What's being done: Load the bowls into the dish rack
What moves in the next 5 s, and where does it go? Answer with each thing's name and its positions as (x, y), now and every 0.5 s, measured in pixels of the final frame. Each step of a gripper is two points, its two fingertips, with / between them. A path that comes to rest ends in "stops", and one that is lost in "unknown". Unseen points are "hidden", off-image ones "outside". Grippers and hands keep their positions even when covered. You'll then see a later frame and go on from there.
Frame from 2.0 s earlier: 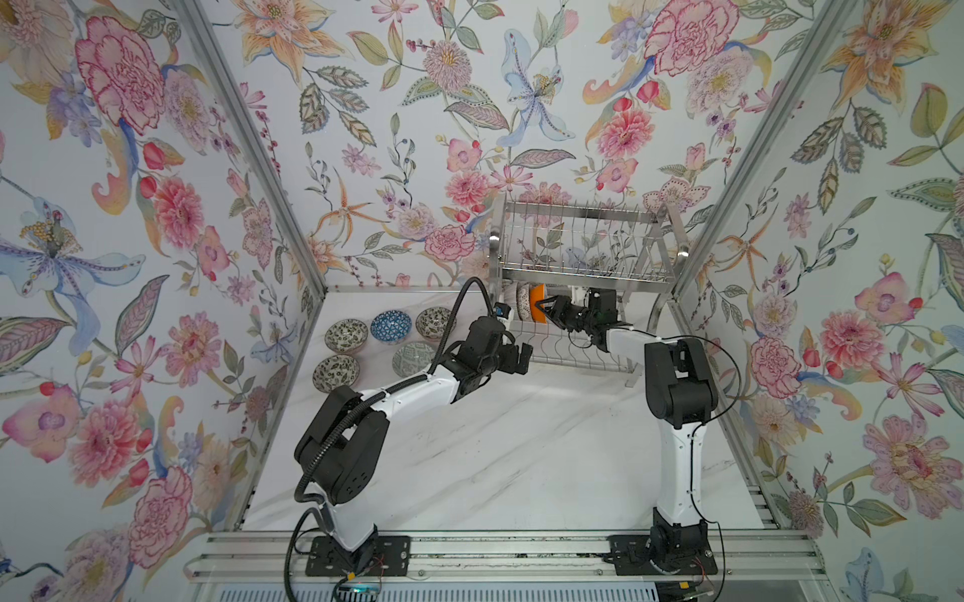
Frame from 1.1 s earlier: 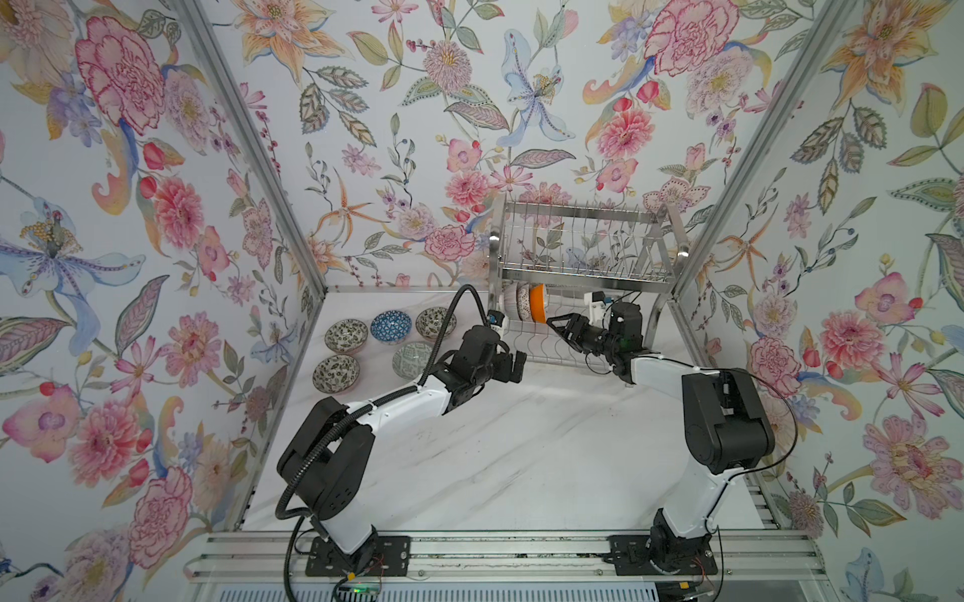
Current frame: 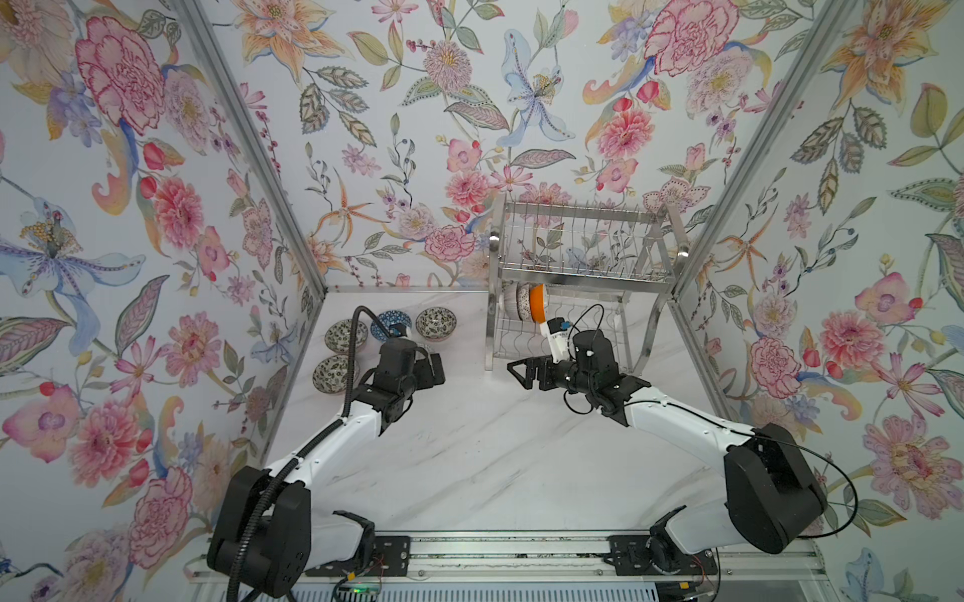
green patterned bowl: (414, 358) (414, 358) (414, 358) (414, 358) (416, 365) (429, 368) (479, 382) (521, 396) (535, 399) stops
left gripper: (438, 354)/(443, 382) (402, 357)/(411, 376) (408, 359)/(413, 374) (407, 366)/(411, 380) (404, 374)/(408, 387) (412, 377)/(417, 389) (462, 382)/(463, 395) (508, 390)/(506, 403) (524, 390)/(520, 404) (527, 387)/(521, 402) (517, 379)/(510, 399)
right gripper: (508, 366)/(527, 388) (471, 369)/(490, 394) (463, 376)/(479, 403) (471, 377)/(486, 404) (477, 380)/(491, 408) (489, 377)/(502, 405) (528, 365)/(538, 394) (556, 371)/(564, 400) (559, 373)/(567, 402) (558, 375)/(565, 404) (552, 379)/(560, 407)

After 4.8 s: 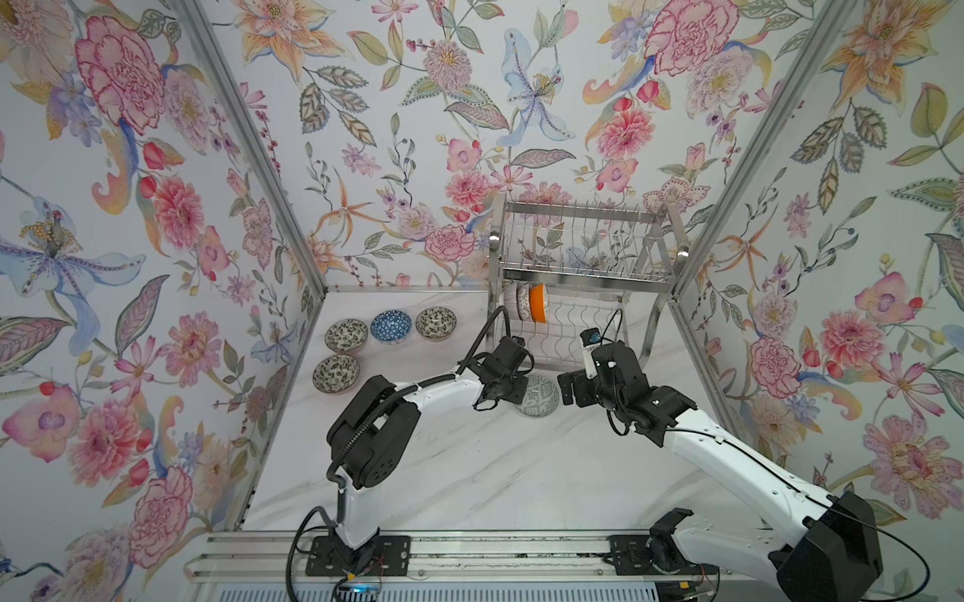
green patterned bowl: (536, 394) (534, 394) (533, 394) hidden hidden hidden (537, 386) (548, 381) (560, 369) (566, 360) (565, 343)
left gripper: (527, 385)/(521, 402) (501, 370)/(493, 394) (483, 382)/(471, 408) (479, 397)/(465, 421) (480, 397)/(465, 421) (481, 397)/(466, 421) (488, 395)/(473, 419) (508, 389)/(492, 417) (527, 387)/(507, 415) (530, 390)/(509, 418) (544, 382)/(523, 408)
right gripper: (557, 376)/(565, 405) (544, 384)/(553, 411) (517, 393)/(525, 421) (502, 397)/(510, 421) (502, 401)/(509, 421) (504, 401)/(510, 417) (510, 397)/(517, 413) (526, 389)/(534, 404) (542, 369)/(551, 384) (554, 351)/(563, 366) (556, 333)/(565, 347)

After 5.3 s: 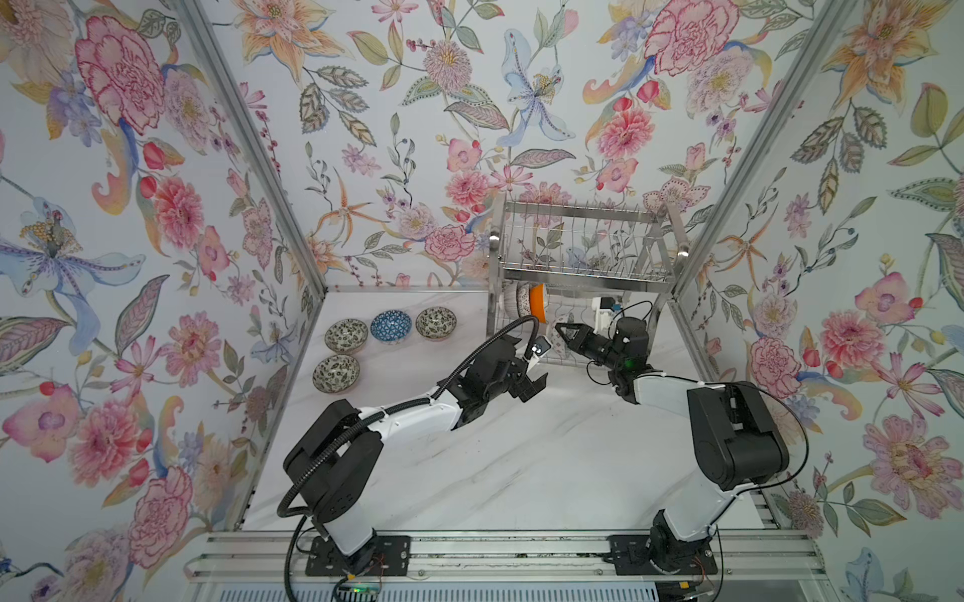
green patterned bowl: (565, 334) (566, 318) (563, 309) (560, 303) (559, 300) (558, 299) (557, 298) (555, 299) stops
right gripper: (556, 325)/(565, 339) (562, 312)/(569, 324) (559, 303)/(566, 315) (556, 295)/(564, 308) (555, 290)/(562, 304) (554, 288)/(562, 302) (554, 287)/(562, 301) (553, 291)/(561, 305) (551, 293)/(560, 307) stops

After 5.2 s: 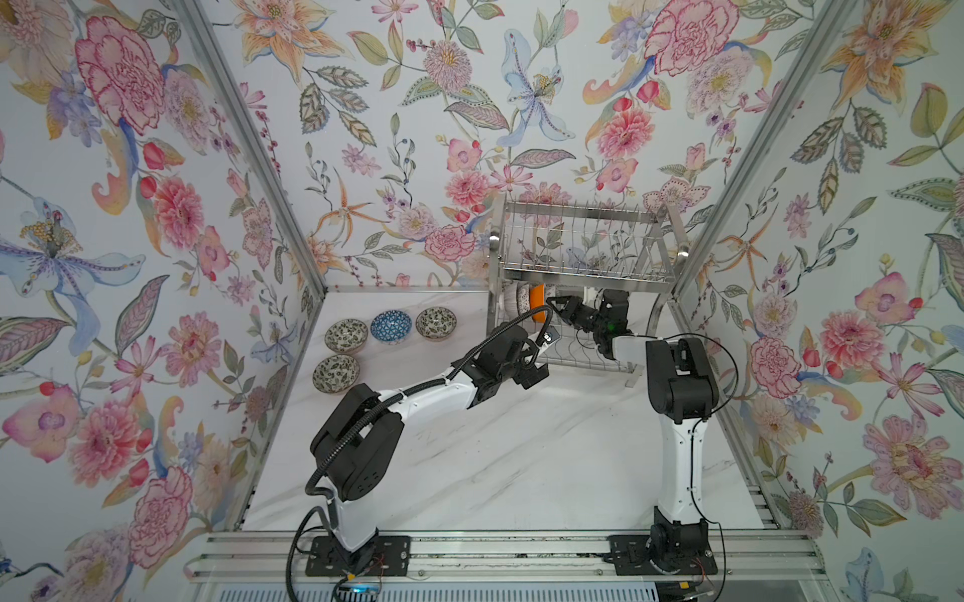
left gripper: (548, 367)/(527, 388) (547, 369)/(526, 391) (542, 369)/(521, 391) (538, 367)/(518, 393) (521, 361)/(506, 390) (412, 327)/(418, 353) (380, 341)/(387, 363) (380, 358)/(383, 375) (391, 364)/(392, 379) (408, 367)/(408, 381) (486, 387)/(481, 402)
right gripper: (547, 299)/(557, 313) (547, 301)/(559, 316) (551, 299)/(565, 318) (554, 307)/(571, 328) (545, 325)/(563, 348) (504, 361)/(524, 388) (479, 375)/(499, 404) (476, 378)/(494, 405) (483, 374)/(501, 404) (493, 370)/(509, 402) (530, 368)/(545, 401)

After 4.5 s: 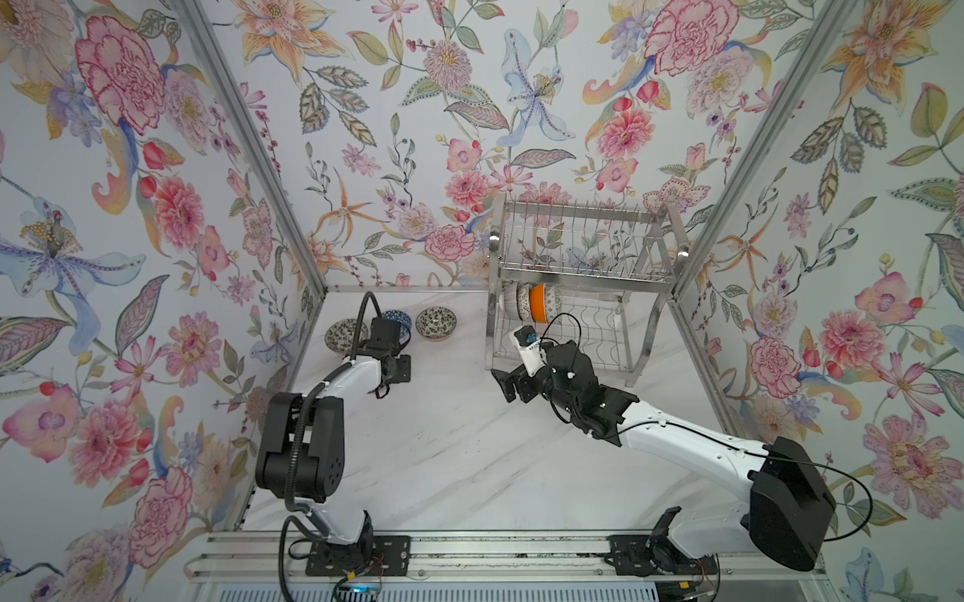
pink bowl with black leaf pattern: hidden hidden hidden hidden hidden (496, 393) (496, 393) hidden hidden (497, 387) (523, 369)
left gripper: (408, 367)/(408, 381) (486, 387)/(481, 402) (523, 403)/(516, 418) (503, 388)/(499, 408) (476, 373)/(475, 397) (448, 357)/(451, 387) (432, 369)/(435, 396) (434, 375)/(434, 403) (437, 379)/(434, 406) (444, 379)/(438, 406) (468, 378)/(458, 406)
right gripper: (493, 370)/(509, 402) (530, 368)/(545, 401) (554, 366)/(567, 400) (543, 368)/(555, 400) (527, 370)/(538, 401) (511, 373)/(522, 402) (471, 384)/(480, 411) (460, 398)/(470, 422) (462, 408)/(473, 427) (467, 405)/(477, 423) (506, 375)/(515, 391)

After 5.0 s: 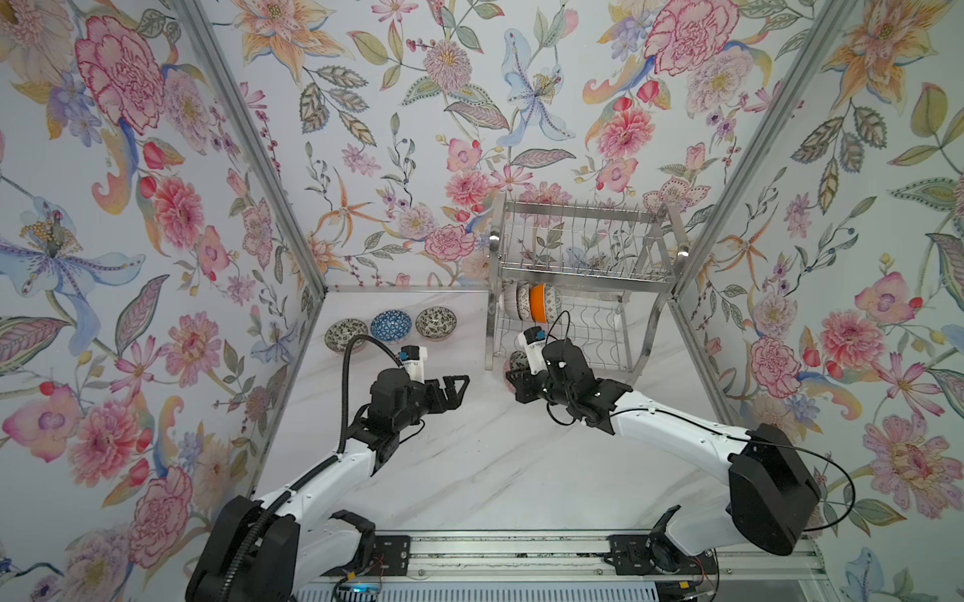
pink bowl with black leaf pattern: (523, 369) (562, 350) (578, 339) (576, 329) (571, 317) (568, 308) stops
left gripper: (468, 378)/(458, 406) (524, 375)/(508, 403) (555, 359)/(540, 384) (563, 350)/(548, 374) (566, 342)/(553, 367) (567, 337)/(555, 362) (565, 339)/(554, 363) (563, 340)/(552, 365) (561, 341)/(551, 366) (558, 346)/(547, 370) (554, 349)/(544, 375)
right gripper: (506, 375)/(515, 391) (550, 347)/(558, 362) (570, 331)/(576, 346) (572, 319)/(577, 333) (571, 306)/(575, 319) (570, 296)/(574, 308) stops

